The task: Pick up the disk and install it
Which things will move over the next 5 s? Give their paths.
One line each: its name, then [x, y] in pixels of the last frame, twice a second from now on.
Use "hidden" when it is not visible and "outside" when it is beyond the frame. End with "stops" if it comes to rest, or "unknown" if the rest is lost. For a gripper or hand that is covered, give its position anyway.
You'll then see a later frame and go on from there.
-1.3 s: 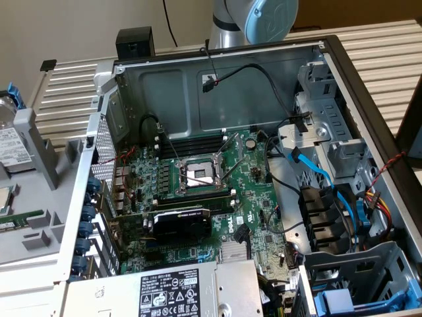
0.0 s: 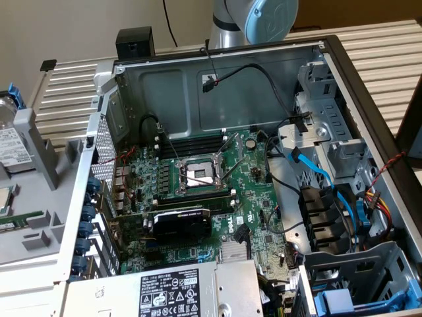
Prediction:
hard disk in blue caddy: [9, 134] [9, 133] [9, 133] [8, 132] [8, 130] [7, 126] [6, 121] [6, 117] [5, 112] [5, 107] [5, 102]

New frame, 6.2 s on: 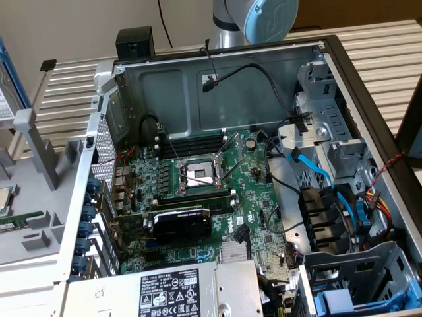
hard disk in blue caddy: [6, 89] [7, 81] [9, 73] [10, 65] [12, 56] [13, 49] [14, 43] [16, 36] [17, 29] [22, 22] [29, 16]

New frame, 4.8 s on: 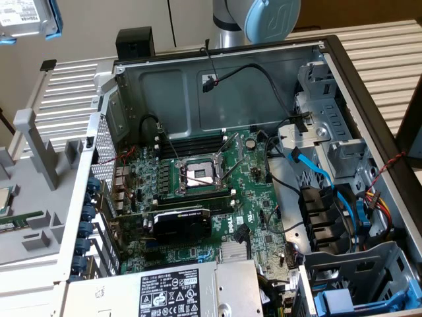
hard disk in blue caddy: [26, 17] [33, 14] [42, 12] [53, 10] [68, 7] [80, 5] [91, 4] [102, 2] [107, 1] [113, 1] [119, 1]

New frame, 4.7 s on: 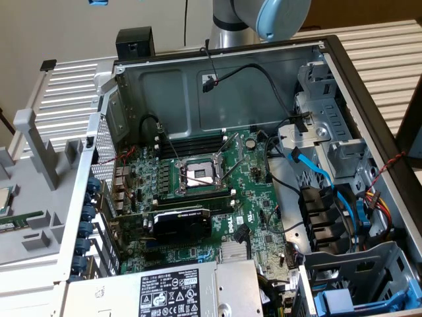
hard disk in blue caddy: [115, 1] [121, 1] [123, 1] [126, 1] [130, 2] [134, 3] [137, 4] [141, 5] [144, 7] [150, 8] [156, 9]

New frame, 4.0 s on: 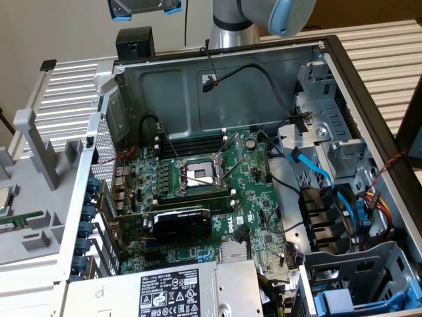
hard disk in blue caddy: [144, 7] [150, 8] [156, 9] [162, 11] [168, 12] [176, 14] [186, 15] [196, 15] [203, 13] [210, 11] [218, 11]

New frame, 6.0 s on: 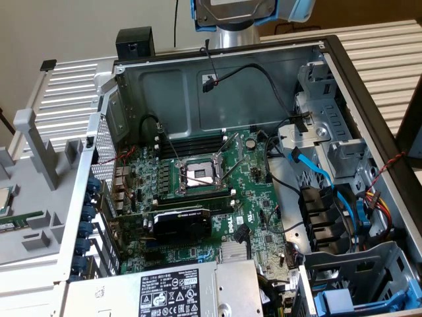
hard disk in blue caddy: [235, 12] [245, 11] [256, 11] [260, 11] [262, 11] [262, 11] [261, 11] [261, 11] [262, 11] [265, 9] [270, 9]

